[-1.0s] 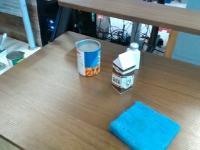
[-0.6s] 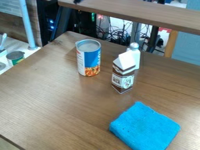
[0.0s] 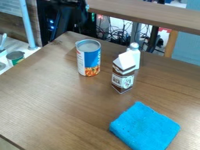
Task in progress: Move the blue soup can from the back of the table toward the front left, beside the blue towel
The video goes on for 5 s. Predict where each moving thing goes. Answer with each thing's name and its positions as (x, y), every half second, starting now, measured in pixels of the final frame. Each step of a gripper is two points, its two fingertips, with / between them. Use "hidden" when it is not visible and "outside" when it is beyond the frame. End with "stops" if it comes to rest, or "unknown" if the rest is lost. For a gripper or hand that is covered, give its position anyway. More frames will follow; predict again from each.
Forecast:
blue soup can: (88, 58) (88, 58) (88, 58) (88, 58) (86, 61) (80, 67) (78, 72) (78, 72) (77, 73) (74, 76) (71, 79)
black robot gripper: (62, 20)/(79, 25) (66, 37)/(83, 40) (72, 38)/(89, 41) (78, 40)/(95, 41) (80, 43)/(97, 44) (75, 49)/(92, 51) (67, 55)/(83, 57) (69, 33)/(87, 35) (73, 22)/(91, 25) (71, 37)/(88, 41) (69, 52)/(86, 58)

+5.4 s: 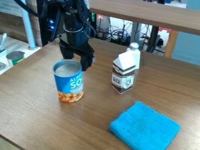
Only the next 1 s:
blue soup can: (69, 81) (62, 86) (55, 92)
black robot gripper: (68, 64)/(84, 71) (64, 58)/(80, 67) (59, 52)/(77, 62)

